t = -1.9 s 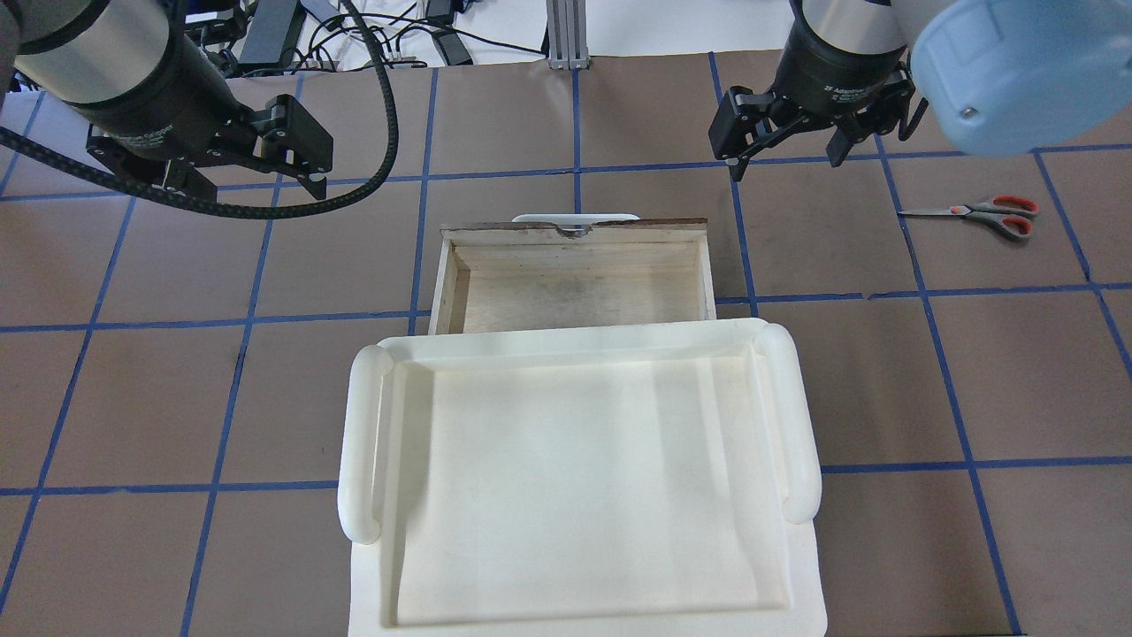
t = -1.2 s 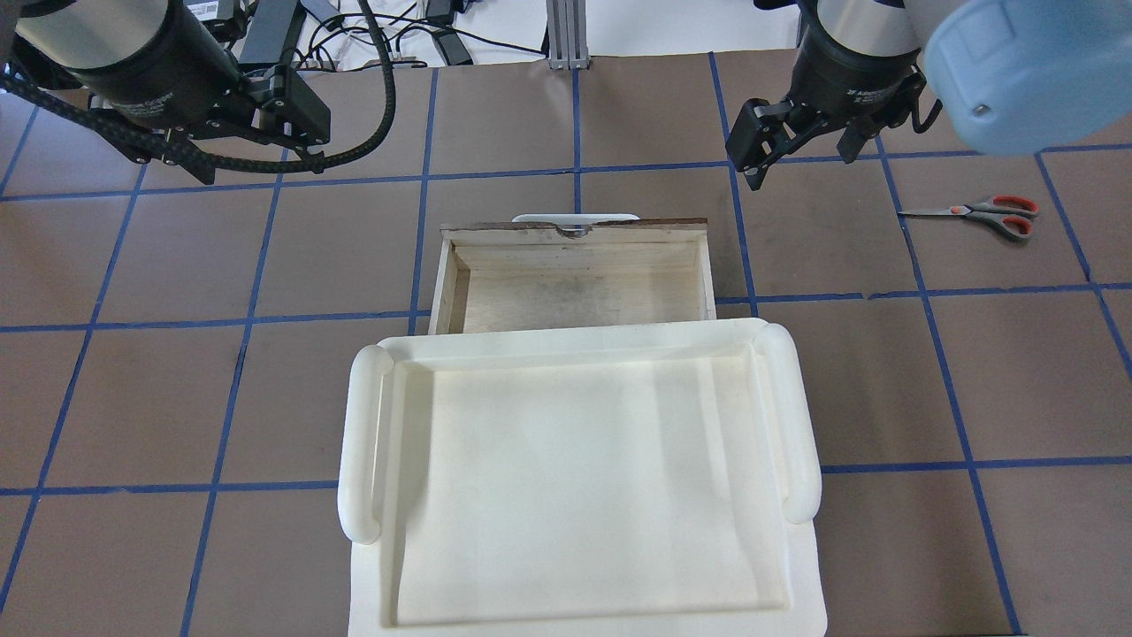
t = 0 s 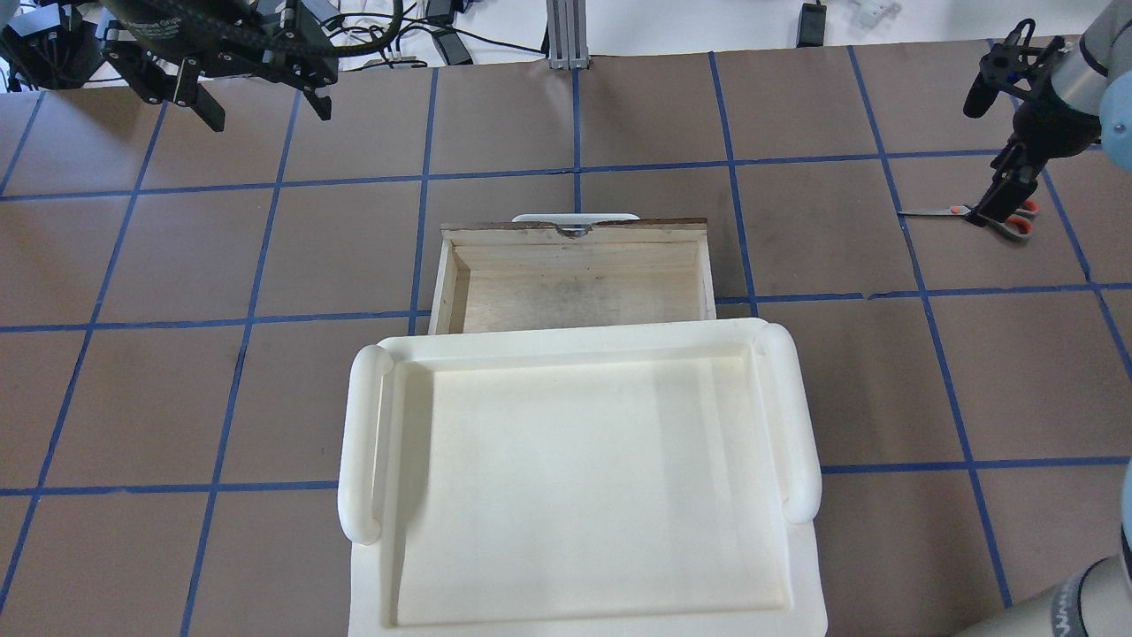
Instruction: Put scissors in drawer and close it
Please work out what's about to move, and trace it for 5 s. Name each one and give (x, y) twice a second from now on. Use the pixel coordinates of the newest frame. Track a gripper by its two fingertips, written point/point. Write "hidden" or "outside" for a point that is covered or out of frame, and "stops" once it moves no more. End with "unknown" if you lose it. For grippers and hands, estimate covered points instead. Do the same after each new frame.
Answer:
scissors with orange-grey handles: (980, 216) (980, 216) (980, 216) (980, 216) (980, 216) (980, 216) (980, 214) (990, 204) (1001, 193) (982, 154) (896, 152)
robot's left gripper: (225, 123)/(323, 112) (229, 140)/(328, 130) (227, 156)/(326, 146) stops
robot's right gripper: (974, 218)/(998, 167) (984, 205)/(988, 152) (999, 200)/(987, 147) (991, 209)/(970, 159) (988, 227)/(968, 179) (987, 233)/(969, 189) (977, 228)/(966, 201) (976, 223)/(969, 204) (991, 202)/(984, 182) (974, 164)/(970, 142) (893, 151)/(889, 128)

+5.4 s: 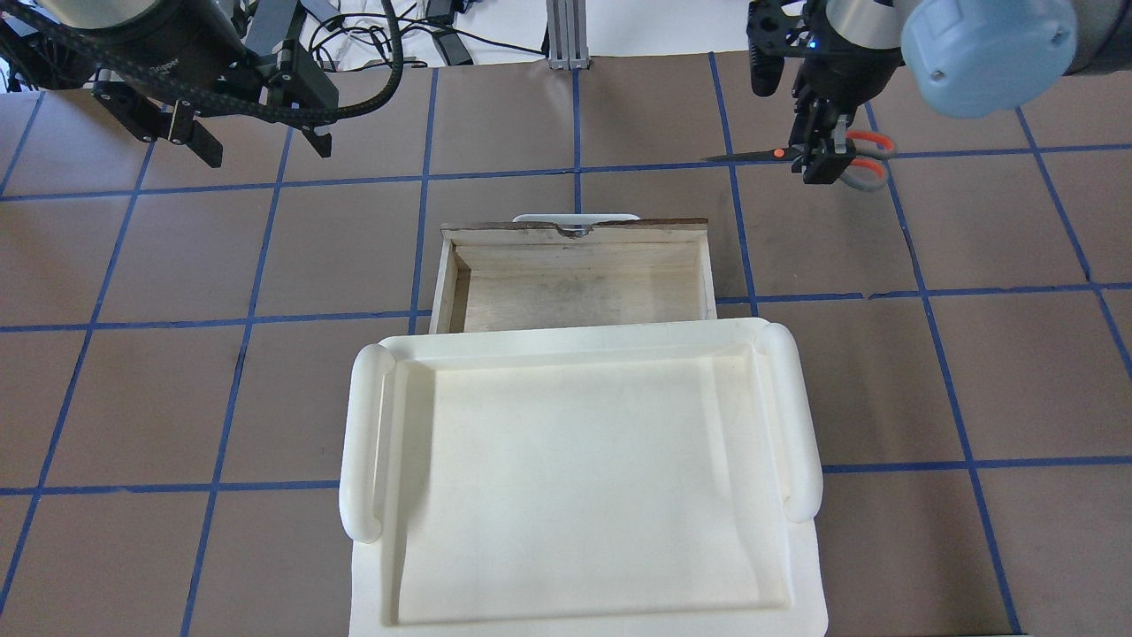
scissors with orange-grey handles: (814, 157) (700, 219) (632, 270) (605, 294) (591, 311) (582, 324) stops
robot's left gripper: (224, 159)/(325, 148) (224, 159)/(325, 148) (225, 159)/(325, 149) (219, 158)/(321, 148) (216, 159)/(318, 149) (214, 160)/(317, 150) (211, 163)/(314, 154) (226, 197)/(326, 188) (284, 196)/(376, 185) (403, 166)/(482, 160) (490, 148)/(559, 140)
robot's right gripper: (798, 174)/(795, 149) (687, 237)/(686, 210) (623, 287)/(624, 259) (600, 311)/(603, 285) (589, 328)/(592, 302) (580, 340)/(583, 314) (578, 347)/(581, 322) (574, 331)/(579, 279) (622, 267)/(638, 198) (701, 236)/(743, 173) (725, 216)/(805, 176)

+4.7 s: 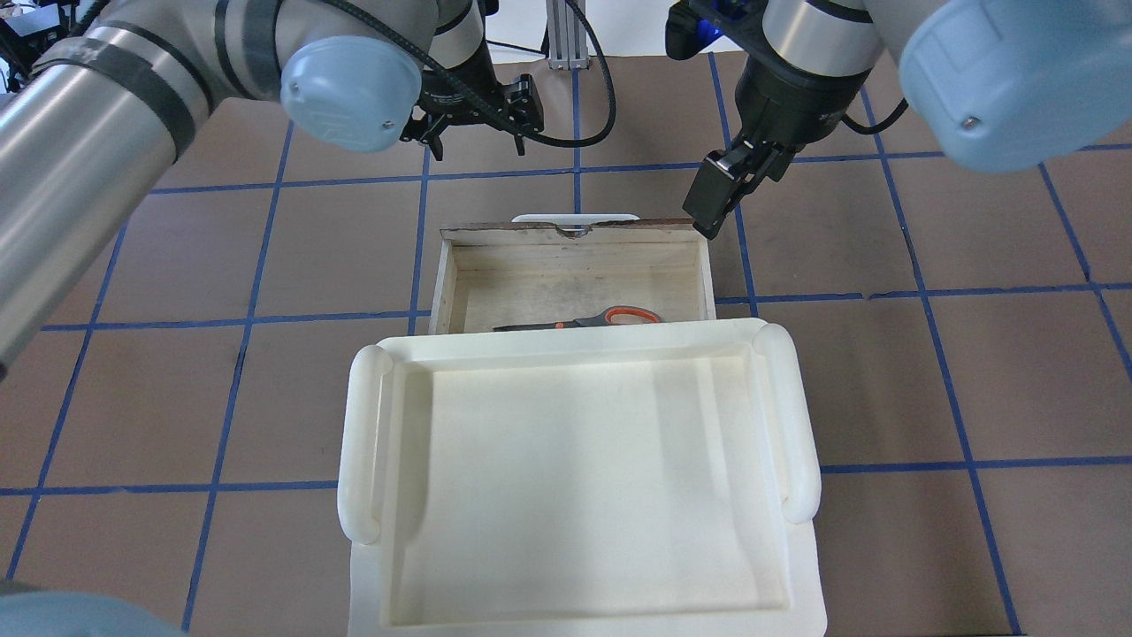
wooden drawer with white handle: (573, 304) (573, 304) (573, 304) (573, 304) (573, 304) (573, 305) (573, 307) (571, 317) (569, 339) (568, 356) hidden
robot's left gripper: (444, 152)/(519, 146) (509, 150)/(575, 142) (533, 164)/(595, 157) (539, 192)/(599, 190) (540, 222)/(600, 220) (552, 241)/(611, 237) (554, 256)/(613, 251) (561, 261)/(622, 256) (558, 266)/(621, 262) (555, 289)/(623, 287) (543, 323)/(615, 323)
robot's right gripper: (706, 230)/(767, 177) (742, 205)/(834, 176) (746, 200)/(846, 181) (747, 201)/(847, 185) (772, 193)/(872, 185) stops

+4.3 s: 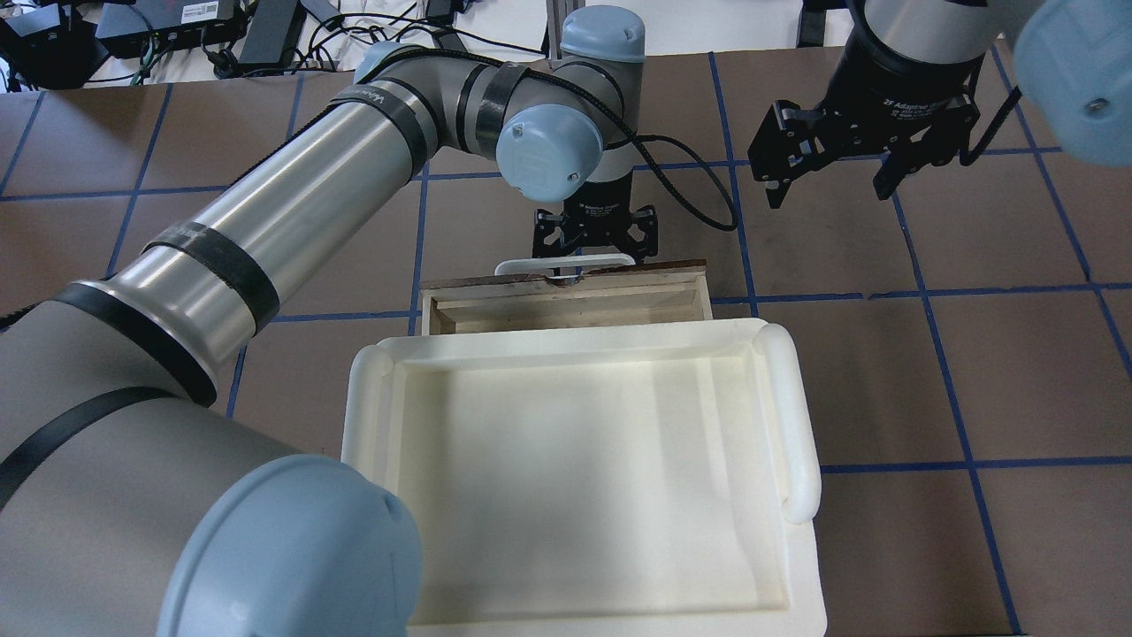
robot's left gripper: (558, 279)/(624, 275) (547, 310)/(618, 309) (543, 344)/(616, 346) (541, 346)/(614, 349) (543, 315)/(614, 316) (519, 256)/(599, 257) (486, 261)/(580, 261) (425, 274)/(524, 275) (323, 240)/(426, 240) (223, 205)/(324, 202) (146, 145)/(251, 144)

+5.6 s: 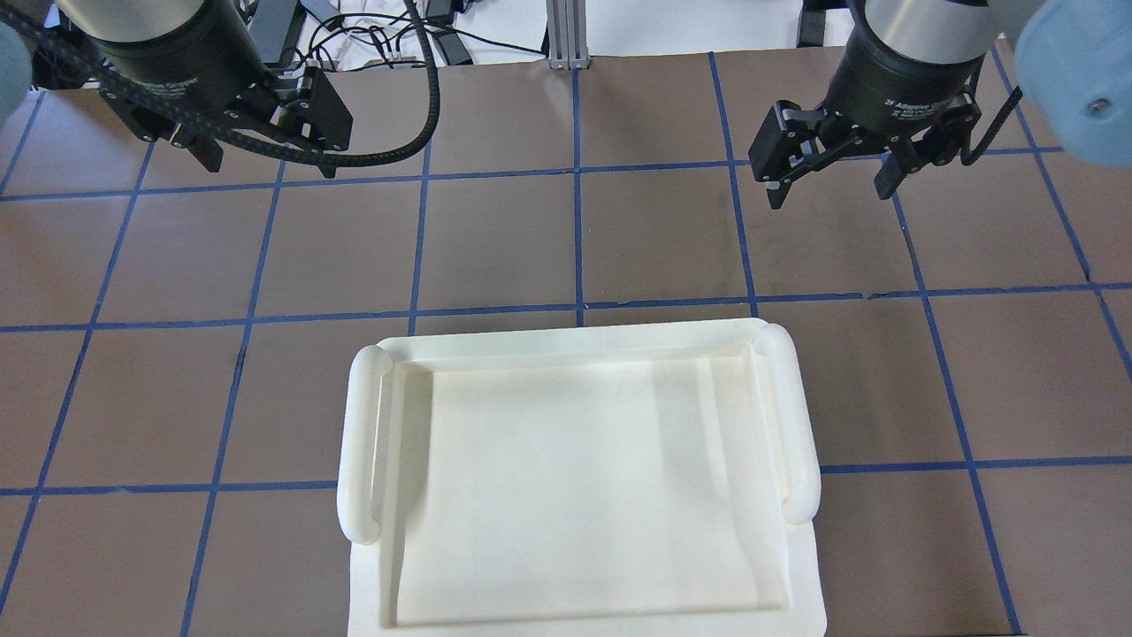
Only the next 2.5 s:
robot's left gripper: (223, 163)/(328, 168) (253, 138)/(352, 143) (238, 162)/(336, 162) (239, 193)/(338, 189) (245, 203)/(343, 198) (241, 202)/(339, 197)

